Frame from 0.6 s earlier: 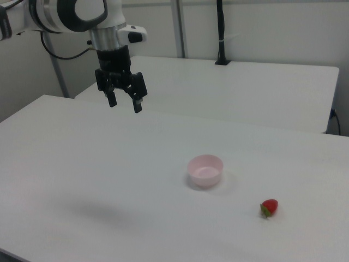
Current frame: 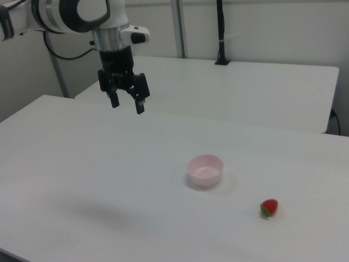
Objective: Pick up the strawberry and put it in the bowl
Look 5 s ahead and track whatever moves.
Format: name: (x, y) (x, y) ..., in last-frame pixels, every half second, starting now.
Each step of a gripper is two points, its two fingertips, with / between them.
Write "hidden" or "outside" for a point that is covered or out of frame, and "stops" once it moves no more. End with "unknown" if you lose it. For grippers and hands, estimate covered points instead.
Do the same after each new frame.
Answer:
gripper: (141, 113)/(118, 107) (142, 113)/(119, 108) (160, 120)/(138, 113) (187, 133)/(166, 126) (206, 150)/(185, 141) (214, 163)/(194, 153) (220, 173)/(201, 162) (222, 180)/(205, 168) (229, 184)/(212, 171) (245, 184)/(228, 170) (269, 203)/(250, 188)

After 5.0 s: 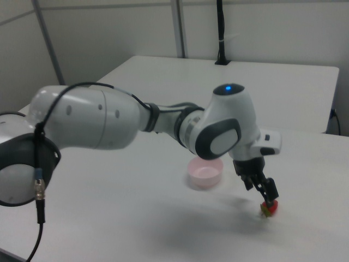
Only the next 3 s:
red strawberry: (269, 208) (268, 207) (267, 206) (240, 181) (217, 168) (205, 168) (206, 169)
gripper: (270, 205)/(251, 190) (275, 215)/(258, 200) (276, 213)/(264, 203) (258, 199)/(248, 192) (215, 161)/(206, 156) (199, 149)/(181, 140) (130, 114)/(110, 110)

